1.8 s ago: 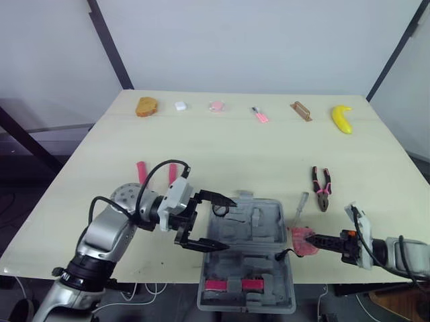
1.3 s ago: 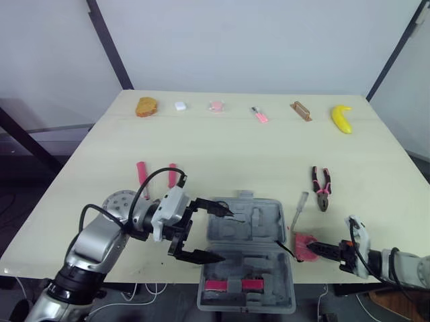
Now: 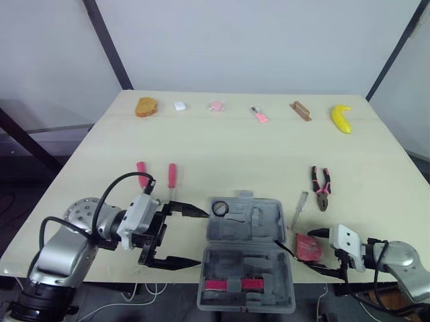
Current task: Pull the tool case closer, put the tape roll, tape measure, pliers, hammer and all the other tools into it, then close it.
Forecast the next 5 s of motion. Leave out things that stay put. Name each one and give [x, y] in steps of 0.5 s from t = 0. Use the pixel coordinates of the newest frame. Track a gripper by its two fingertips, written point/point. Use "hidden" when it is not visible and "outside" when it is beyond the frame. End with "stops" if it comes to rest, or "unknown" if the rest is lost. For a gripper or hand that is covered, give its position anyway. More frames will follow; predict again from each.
pink tape measure: [308, 248] [313, 237] [301, 225] [277, 214] [272, 212] [269, 212] stops
left gripper: [210, 215]/[202, 263] [210, 212]/[203, 258] [202, 206]/[201, 249] [190, 200]/[196, 238] [186, 197]/[195, 234] [187, 197]/[195, 233] [188, 197]/[196, 233] [190, 198]/[198, 233] [189, 198]/[197, 233] [178, 198]/[189, 230] [168, 198]/[181, 227]
right gripper: [307, 233]/[304, 263] [311, 223]/[309, 251] [298, 214]/[297, 238] [275, 205]/[273, 225] [270, 204]/[268, 223] [267, 203]/[266, 224] [266, 199]/[264, 219] [265, 195]/[262, 211] [266, 191]/[261, 204] [274, 191]/[268, 202] [282, 190]/[275, 199]

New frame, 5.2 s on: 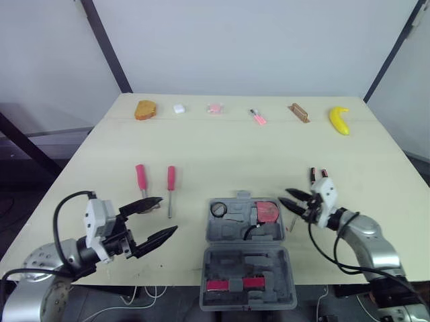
pink and black pliers: [322, 188] [322, 188] [322, 188] [322, 188] [322, 188] [322, 188] [322, 187] [325, 182] [309, 180] [263, 201] [244, 223]
left gripper: [163, 199]/[178, 226] [141, 208]/[160, 230] [119, 217]/[142, 234] [113, 220]/[137, 234] [172, 195]/[187, 222] [196, 186]/[206, 219] [200, 184]/[208, 218] [200, 185]/[209, 219] [193, 193]/[199, 229] [173, 204]/[175, 242] [163, 206]/[164, 244]
right gripper: [285, 190]/[277, 198] [319, 207]/[306, 215] [353, 224]/[334, 233] [374, 232]/[351, 240] [345, 201]/[320, 207] [330, 197]/[311, 196] [326, 197]/[317, 196] [331, 192]/[325, 192] [319, 188]/[315, 191] [279, 202]/[276, 211] [260, 219]/[258, 228]

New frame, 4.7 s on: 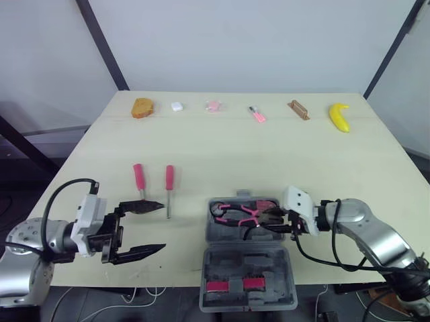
pink and black pliers: [244, 215] [245, 228] [238, 229] [238, 229] [238, 230] [238, 230] stops
left gripper: [165, 206]/[166, 244] [162, 205]/[163, 243] [165, 205]/[166, 243] [166, 207]/[167, 244] [166, 207]/[168, 244] [167, 207]/[169, 244] [168, 208]/[171, 244] [169, 209]/[173, 244] [144, 212]/[155, 239] [102, 215]/[124, 229] [74, 239]/[100, 247]
right gripper: [262, 211]/[260, 223] [259, 224]/[257, 231] [250, 225]/[249, 231] [246, 222]/[245, 229] [235, 219]/[235, 224] [232, 221]/[232, 224] [236, 219]/[236, 223] [241, 218]/[240, 222] [284, 219]/[280, 224] [352, 222]/[343, 228] [403, 250]/[381, 258]

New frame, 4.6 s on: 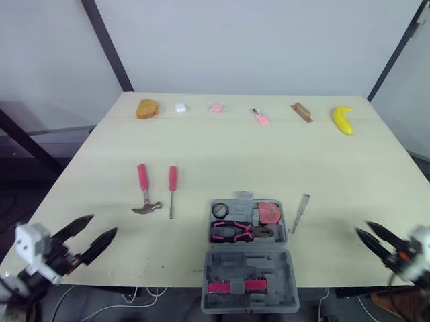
pink tape measure: [268, 212] [268, 212] [268, 212] [268, 212] [268, 212] [268, 212] [268, 212] [268, 210] [267, 203] [266, 195] [265, 191]
pink and black pliers: [241, 231] [241, 231] [241, 231] [241, 231] [241, 231] [240, 231] [240, 230] [240, 228] [240, 220] [240, 211] [241, 206]
grey tool case: [248, 256] [248, 256] [248, 256] [248, 256] [248, 256] [248, 255] [247, 254] [247, 251] [247, 242] [247, 231] [246, 224]
black tape roll: [219, 211] [219, 211] [219, 211] [219, 211] [219, 211] [219, 210] [219, 210] [220, 207] [220, 201] [221, 193] [221, 188]
left gripper: [94, 215]/[118, 227] [69, 245]/[95, 252] [134, 231]/[150, 253] [171, 238]/[177, 251] [189, 245]/[190, 247] [198, 245]/[198, 247] [210, 245]/[210, 246] [212, 241]/[212, 242] [213, 233]/[213, 234] [214, 223]/[214, 225] [215, 217]/[215, 219]
right gripper: [366, 222]/[355, 229] [413, 258]/[388, 266] [352, 231]/[337, 251] [310, 235]/[305, 247] [286, 244]/[286, 246] [280, 245]/[279, 246] [279, 244]/[279, 245] [278, 242]/[278, 243] [277, 233]/[277, 235] [277, 223]/[277, 225] [276, 217]/[276, 219]

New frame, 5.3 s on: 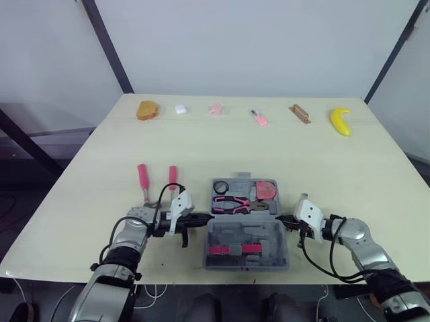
left gripper: [214, 216]/[214, 218] [214, 216]/[214, 218] [215, 216]/[215, 217] [214, 216]/[214, 217] [214, 216]/[214, 218] [214, 217]/[214, 218] [214, 217]/[214, 218] [204, 222]/[204, 224] [149, 227]/[159, 231] [105, 231]/[124, 237] [104, 228]/[128, 238]
right gripper: [275, 217]/[275, 219] [274, 215]/[274, 217] [275, 214]/[275, 215] [274, 213]/[274, 215] [274, 214]/[274, 215] [274, 214]/[274, 215] [274, 214]/[274, 215] [282, 207]/[281, 209] [337, 222]/[327, 226] [383, 233]/[364, 240] [387, 231]/[363, 238]

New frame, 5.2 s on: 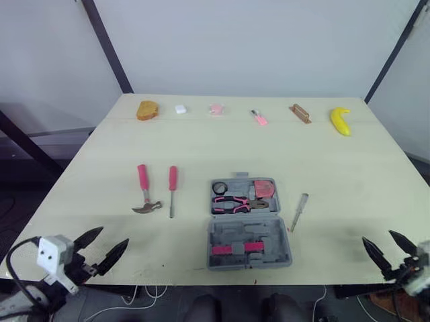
clear tester screwdriver: [299, 211] [299, 211] [299, 211] [303, 209] [310, 206] [285, 208] [256, 217] [239, 227] [234, 226] stops
left gripper: [103, 227]/[129, 238] [167, 203]/[178, 232] [191, 191]/[196, 226] [197, 189]/[200, 227] [194, 191]/[198, 228] [186, 200]/[188, 237] [176, 208]/[177, 245] [169, 211]/[171, 247] stops
right gripper: [389, 230]/[362, 237] [327, 201]/[302, 208] [314, 204]/[292, 206] [309, 207]/[298, 208] [311, 205]/[308, 207] [286, 206]/[283, 211] [257, 214]/[255, 220] [239, 224]/[238, 229] [234, 224]/[233, 229] [233, 224]/[232, 230] [229, 225]/[228, 231]

